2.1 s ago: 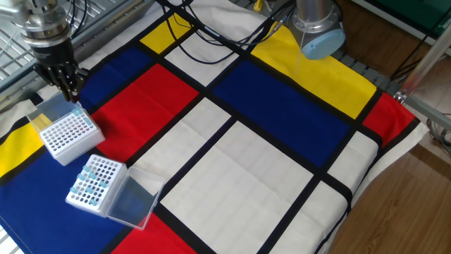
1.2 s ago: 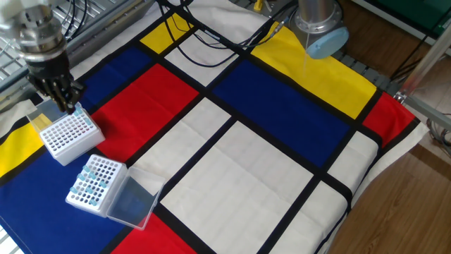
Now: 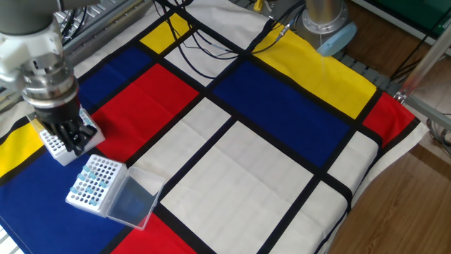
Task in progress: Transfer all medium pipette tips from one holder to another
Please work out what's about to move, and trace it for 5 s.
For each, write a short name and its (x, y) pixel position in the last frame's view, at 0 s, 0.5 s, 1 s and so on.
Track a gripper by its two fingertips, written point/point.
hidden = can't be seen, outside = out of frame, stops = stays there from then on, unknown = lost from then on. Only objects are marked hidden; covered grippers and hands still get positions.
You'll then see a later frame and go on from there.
gripper: (82, 152)/(72, 148) (85, 162)/(73, 157) (85, 169)/(74, 163) (87, 173)/(76, 168) (90, 173)/(79, 168) (91, 170)/(81, 165) (91, 169)/(81, 164) (91, 170)/(83, 166) (91, 172)/(83, 168) (86, 169)/(86, 169) (85, 167)/(85, 167)

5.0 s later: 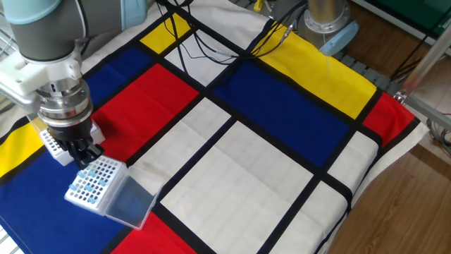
light blue pipette tip: (85, 169) (81, 162) (76, 155) (70, 145) (65, 130) (67, 119) (71, 119) (75, 119) (77, 123) (77, 125) (78, 126)
gripper: (85, 166)/(84, 166) (80, 159)/(79, 159) (73, 150)/(73, 150) (65, 140)/(65, 140) (60, 123)/(60, 123) (63, 113)/(63, 112) (69, 112)/(68, 111) (74, 116)/(73, 116) (74, 119)/(74, 119) (74, 122)/(73, 121) (76, 124)/(75, 124)

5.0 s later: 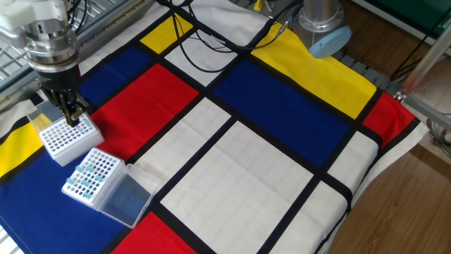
gripper: (75, 124)/(75, 124) (85, 124)/(78, 121) (86, 125)/(79, 122) (87, 138)/(80, 134) (88, 153)/(79, 148) (90, 165)/(81, 160) (91, 171)/(83, 166) stops

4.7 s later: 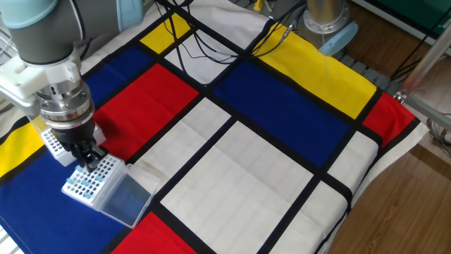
light blue pipette tip: hidden hidden hidden hidden (93, 172) (92, 169) (90, 164) (87, 154) (80, 139) (71, 121) (66, 114)
gripper: (94, 170)/(85, 164) (95, 171)/(86, 165) (95, 171)/(86, 165) (95, 171)/(88, 166) (92, 169)/(91, 168) (91, 168)/(91, 168) (88, 162)/(87, 162) (85, 150)/(85, 150) (78, 135)/(77, 134) (67, 117)/(67, 116) (62, 109)/(62, 108)

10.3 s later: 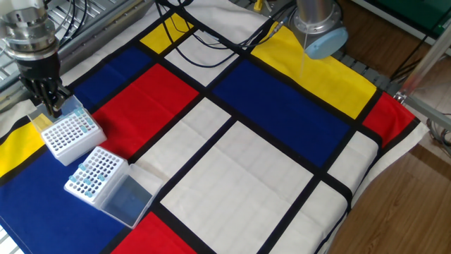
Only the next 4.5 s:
light blue pipette tip: (61, 119) (68, 115) (71, 114) (72, 115) (72, 115) hidden hidden hidden hidden hidden
gripper: (63, 112)/(62, 111) (64, 113)/(63, 112) (69, 111)/(64, 109) (74, 111)/(63, 107) (74, 120)/(63, 116) (77, 138)/(66, 133) (78, 156)/(67, 150) (79, 165)/(68, 159) (81, 167)/(71, 162) (85, 169)/(75, 164)

